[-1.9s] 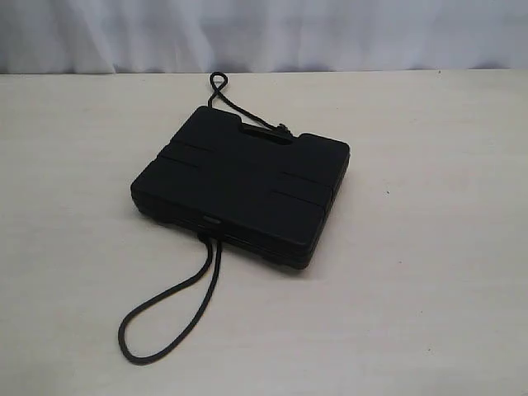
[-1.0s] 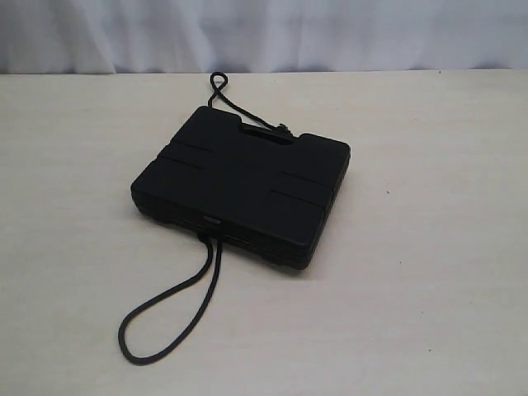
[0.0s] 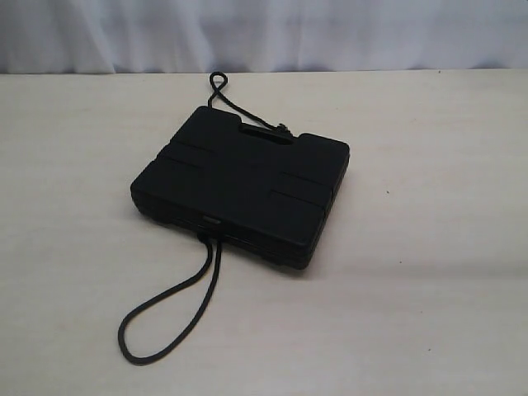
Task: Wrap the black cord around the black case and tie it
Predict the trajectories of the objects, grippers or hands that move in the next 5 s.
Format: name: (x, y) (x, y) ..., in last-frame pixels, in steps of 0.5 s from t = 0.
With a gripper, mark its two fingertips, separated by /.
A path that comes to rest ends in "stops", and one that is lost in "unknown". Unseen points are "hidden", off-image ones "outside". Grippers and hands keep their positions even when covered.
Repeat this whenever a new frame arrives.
black plastic case: (240, 186) (240, 186) (240, 186) (239, 186) (237, 185) (235, 185) (206, 178) (178, 171) (164, 169) stops
black cord: (203, 241) (203, 241) (203, 241) (199, 240) (192, 237) (186, 235) (155, 220) (128, 206) stops
left gripper: outside (35, 13)/(31, 31) (39, 17)/(35, 35) (42, 22)/(37, 39) (41, 25)/(36, 43) (40, 29)/(35, 47) outside outside (48, 114)/(78, 184) (116, 169)/(180, 221) (103, 129)/(159, 182)
right gripper: outside (493, 64)/(495, 78) (388, 65)/(399, 82) (303, 80)/(319, 99) (277, 104)/(291, 122) (252, 128)/(264, 144) (225, 119)/(242, 138) (197, 110)/(217, 130) (172, 102)/(191, 123) (172, 99)/(191, 120) (170, 98)/(190, 119)

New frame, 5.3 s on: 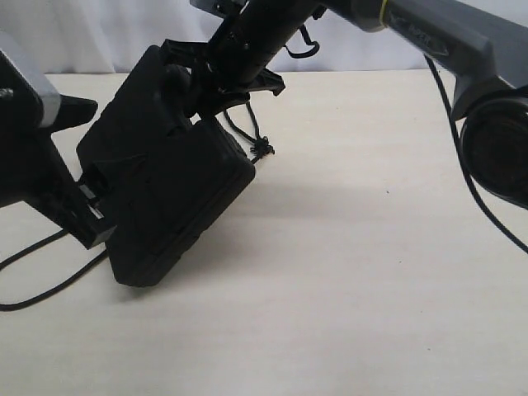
black plastic case: (163, 167) (163, 167) (163, 167) (160, 166) (144, 162) (121, 160) (115, 157) (125, 159) (129, 164) (129, 167) (121, 167)
black cord: (128, 206) (128, 206) (128, 206) (128, 206) (127, 201) (123, 193) (122, 188) stops
left gripper: (96, 106)/(147, 158) (160, 174)/(201, 243) (172, 181)/(217, 236) (167, 195)/(207, 231) (131, 183)/(180, 214) (109, 193)/(171, 229) (95, 182)/(160, 218) (109, 179)/(181, 225) (113, 178)/(182, 220) (110, 179)/(176, 220) (96, 184)/(158, 226)
right gripper: (169, 97)/(189, 118) (169, 97)/(189, 118) (169, 97)/(189, 118) (167, 96)/(187, 116) (155, 92)/(177, 111) (133, 96)/(158, 111) (126, 95)/(150, 109) (137, 99)/(163, 110) (134, 85)/(174, 105) (147, 85)/(189, 107) (184, 107)/(213, 122)

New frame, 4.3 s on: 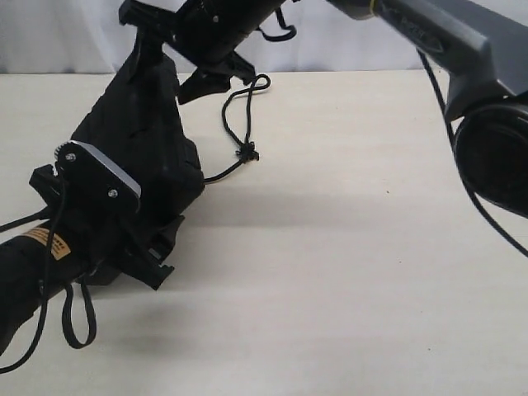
black plastic case: (132, 167) (124, 167) (117, 168) (111, 168) stops
black cord: (122, 188) (124, 186) (126, 185) (129, 183) (133, 185) (140, 190) (148, 197) (157, 205) (157, 205) (157, 205) (151, 200)
left gripper: (116, 177)/(183, 217) (101, 182)/(165, 223) (87, 187)/(147, 230) (76, 191)/(133, 235) stops
right gripper: (133, 76)/(180, 101) (169, 98)/(204, 116) (205, 121)/(228, 130) (237, 142)/(249, 145) (252, 157)/(263, 159) (264, 175)/(274, 177) (273, 196)/(283, 196) (283, 216)/(293, 216) (259, 185)/(293, 169) (257, 181)/(281, 167) (238, 179)/(256, 174)

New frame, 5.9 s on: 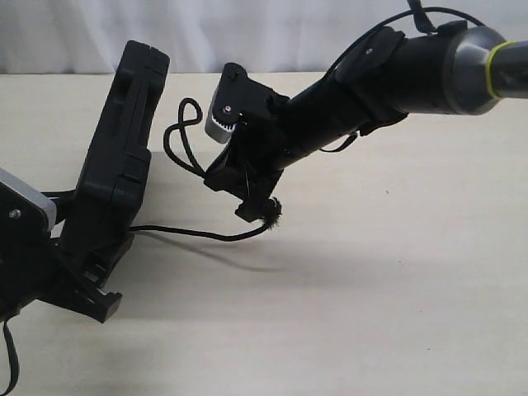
black plastic case: (111, 168) (113, 170) (116, 171) (116, 172) (116, 172) (117, 174) (118, 176) (120, 179) stops
black cord: (142, 191) (136, 190) (132, 187) (129, 184) (126, 178) (124, 172) stops
left gripper: (76, 191)/(133, 235) (77, 195)/(135, 237) (78, 198)/(136, 240) (79, 199)/(137, 241) (79, 200)/(137, 242) (73, 192)/(133, 233) (56, 171)/(123, 212) (40, 151)/(113, 190) (77, 101)/(86, 117) (128, 63)/(128, 78) (127, 91)/(126, 104)
right gripper: (205, 176)/(210, 186) (192, 174)/(195, 185) (180, 172)/(183, 183) (177, 165)/(181, 175) (168, 153)/(172, 162) (157, 140)/(162, 149) (159, 140)/(164, 150) stops

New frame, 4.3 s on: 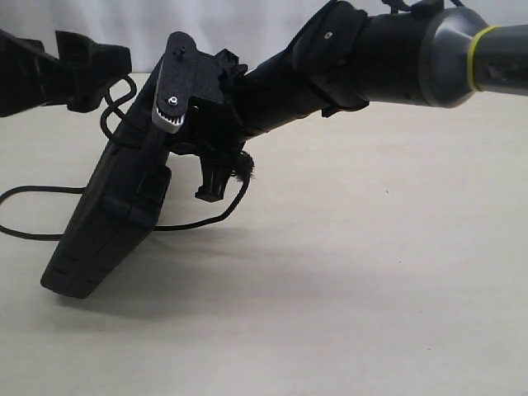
black plastic case: (120, 181) (120, 181) (124, 183) (141, 196) (159, 209) (172, 219) stops
black cord: (124, 173) (125, 171) (126, 170) (128, 171) (130, 171) (132, 172) (132, 172) (138, 175) (144, 178) (140, 175) (139, 173)
left gripper: (128, 52)/(130, 68) (127, 80)/(127, 93) (128, 103)/(127, 114) (139, 105)/(137, 116) (149, 107)/(147, 119) (158, 108)/(155, 121) (159, 109)/(157, 121) (163, 122)/(160, 134) (167, 134)/(163, 146) (165, 125)/(160, 137) (163, 120)/(159, 131)
right gripper: (161, 140)/(167, 150) (161, 140)/(167, 150) (161, 140)/(168, 150) (163, 137)/(176, 150) (165, 134)/(184, 150) (164, 133)/(188, 152) (158, 140)/(180, 163) (176, 116)/(189, 136) (195, 92)/(198, 108) (217, 113)/(223, 126) (213, 99)/(218, 112)

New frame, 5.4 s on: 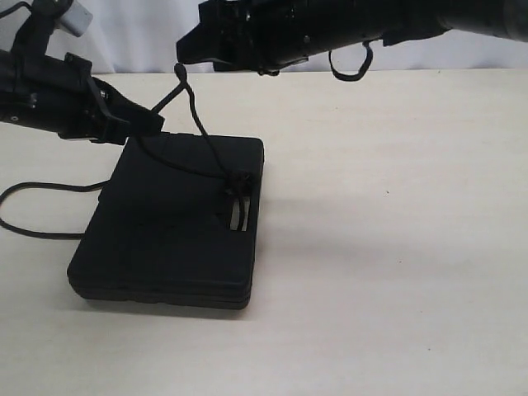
black cord: (139, 173) (137, 173) (136, 173) (138, 173) (141, 173) (144, 173) (141, 169) (143, 165) (161, 163) (172, 160) (176, 157)
left gripper: (163, 120)/(159, 131) (164, 123)/(160, 135) (165, 127)/(161, 139) (142, 143)/(141, 156) (113, 162)/(116, 178) (84, 181)/(91, 199) (68, 152)/(71, 165) (77, 130)/(77, 139) (163, 128)/(161, 137) (198, 117)/(196, 126) (208, 108)/(206, 119)
right gripper: (177, 46)/(179, 61) (172, 60)/(174, 74) (167, 73)/(169, 87) (174, 76)/(177, 89) (184, 75)/(187, 89) (195, 75)/(197, 88) (196, 77)/(198, 91) (196, 79)/(198, 93) (193, 83)/(196, 97) (201, 85)/(205, 99) (224, 91)/(229, 105)

